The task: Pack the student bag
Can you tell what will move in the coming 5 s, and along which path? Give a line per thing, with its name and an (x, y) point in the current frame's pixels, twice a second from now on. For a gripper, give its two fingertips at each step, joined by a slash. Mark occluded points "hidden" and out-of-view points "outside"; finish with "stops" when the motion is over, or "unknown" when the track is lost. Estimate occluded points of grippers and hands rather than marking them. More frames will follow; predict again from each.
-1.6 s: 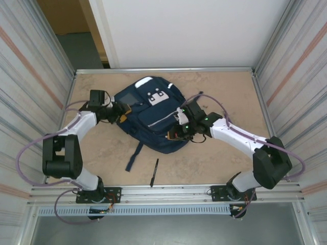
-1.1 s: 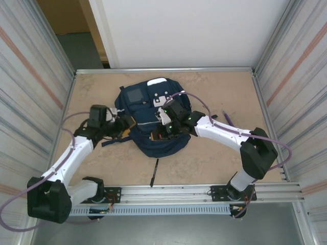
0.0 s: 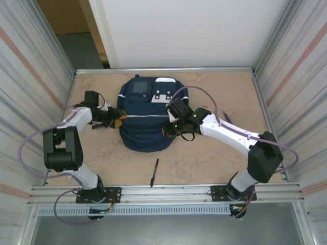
navy blue backpack: (152, 113) (150, 116) (148, 118) (147, 119) (148, 120) (148, 120) (152, 118) stops
left gripper: (119, 126)/(126, 117) (123, 135)/(130, 125) (125, 140)/(132, 131) (123, 139)/(129, 133) (124, 140)/(131, 133) (125, 137)/(133, 129) (127, 131)/(132, 125) (129, 130)/(133, 125) (130, 130)/(134, 125) stops
right gripper: (165, 136)/(163, 130) (151, 139)/(149, 133) (151, 138)/(149, 133) (171, 131)/(169, 126) (177, 130)/(175, 123) (170, 132)/(168, 126) (165, 143)/(162, 138) (161, 146)/(157, 141) (161, 146)/(157, 141) (162, 143)/(159, 138) (161, 143)/(158, 138)

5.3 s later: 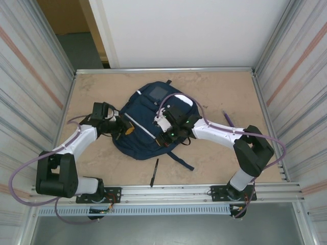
navy blue backpack: (154, 120) (157, 125) (155, 122) (155, 122) (155, 122) (155, 121) (156, 120) (156, 120) (158, 113) (154, 115) (149, 118)
left gripper: (130, 133)/(134, 128) (130, 134)/(134, 130) (124, 136)/(131, 125) (144, 154)/(147, 145) (157, 153)/(158, 146) (164, 148)/(166, 142) (166, 147)/(167, 141) (161, 146)/(163, 141) (138, 152)/(140, 147) (158, 148)/(160, 141) (161, 147)/(162, 141)
right gripper: (159, 145)/(156, 140) (152, 156)/(148, 151) (151, 153)/(147, 149) (167, 136)/(163, 127) (175, 133)/(166, 124) (178, 135)/(167, 125) (177, 136)/(163, 126) (166, 140)/(161, 133) (174, 127)/(169, 123) (167, 130)/(162, 126) (162, 132)/(157, 128)

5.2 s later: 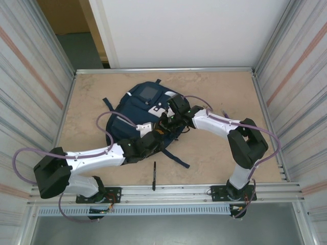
navy blue backpack: (147, 119) (144, 121) (143, 122) (142, 122) (141, 123) (142, 122) (148, 119) (148, 119) (148, 119) (150, 118) (155, 119)
left gripper: (162, 146)/(162, 140) (158, 144)/(157, 138) (152, 145)/(151, 140) (148, 146)/(146, 141) (143, 147)/(142, 141) (139, 150)/(139, 143) (142, 153)/(141, 146) (151, 147)/(151, 141) (155, 143)/(155, 136) (148, 142)/(149, 136) (143, 141)/(142, 134)
right gripper: (159, 134)/(155, 129) (155, 135)/(151, 132) (154, 137)/(149, 133) (153, 136)/(149, 133) (153, 136)/(148, 132) (156, 134)/(151, 130) (165, 129)/(160, 126) (166, 129)/(161, 126) (167, 129)/(161, 126) (170, 128)/(164, 124) (180, 126)/(172, 118)

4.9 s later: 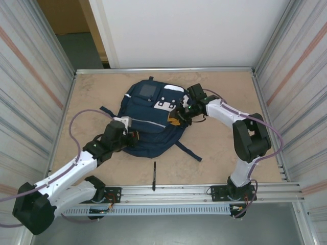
navy blue backpack: (152, 117) (158, 121) (159, 119) (160, 118) (165, 119) (164, 119) stops
left gripper: (138, 139)/(138, 132) (154, 144)/(154, 136) (157, 143)/(157, 136) (151, 143)/(151, 136) (161, 142)/(161, 135) (142, 138)/(141, 130) (146, 139)/(141, 129) (153, 141)/(147, 132) (154, 140)/(152, 134) (150, 139)/(149, 133) (145, 138)/(141, 128)
right gripper: (174, 125)/(168, 120) (185, 132)/(176, 122) (182, 136)/(174, 128) (184, 134)/(172, 121) (175, 139)/(167, 130) (172, 135)/(167, 130) (171, 131)/(166, 126) (170, 129)/(165, 124) (169, 128)/(164, 124) stops

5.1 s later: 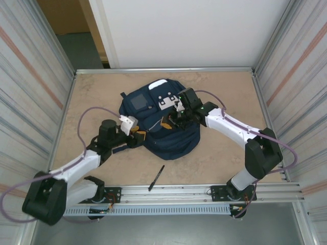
black pen: (156, 178) (156, 178) (156, 178) (156, 178) (156, 178) (156, 178) (156, 178) hidden hidden (178, 120) (177, 122)
left gripper: (145, 138)/(139, 128) (155, 145)/(152, 134) (158, 135)/(157, 128) (154, 129)/(155, 126) (153, 130)/(155, 126) (153, 130)/(155, 126) (153, 131)/(155, 126) stops
right gripper: (166, 128)/(161, 124) (164, 129)/(159, 125) (167, 135)/(163, 129) (171, 153)/(169, 143) (171, 187)/(162, 168) (164, 182)/(158, 172) (165, 176)/(160, 172) (174, 158)/(171, 153) (176, 132)/(174, 126) (188, 122)/(185, 114) (211, 120)/(206, 113)

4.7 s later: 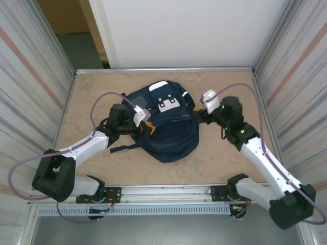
navy blue backpack: (162, 120) (162, 123) (161, 124) (161, 127) (161, 128) (161, 129) (161, 129) (161, 129) (162, 129) (162, 129) (152, 128)
black pen: (178, 120) (176, 123) (174, 124) (172, 126) (172, 127) hidden hidden hidden hidden hidden hidden
left gripper: (153, 132)/(155, 128) (151, 133)/(154, 129) (150, 134)/(153, 129) (149, 134)/(152, 130) (149, 134)/(151, 129) (149, 134)/(151, 129) (148, 137)/(151, 130) (144, 136)/(145, 127) (142, 138)/(145, 130) (140, 143)/(145, 137) (140, 150)/(144, 142)
right gripper: (197, 118)/(194, 109) (221, 121)/(214, 116) (230, 122)/(225, 120) (215, 117)/(211, 113) (188, 131)/(186, 126) (173, 136)/(172, 131) (170, 143)/(170, 132) (173, 149)/(170, 138) (176, 143)/(174, 134) (178, 137)/(178, 130) (171, 129)/(170, 121)

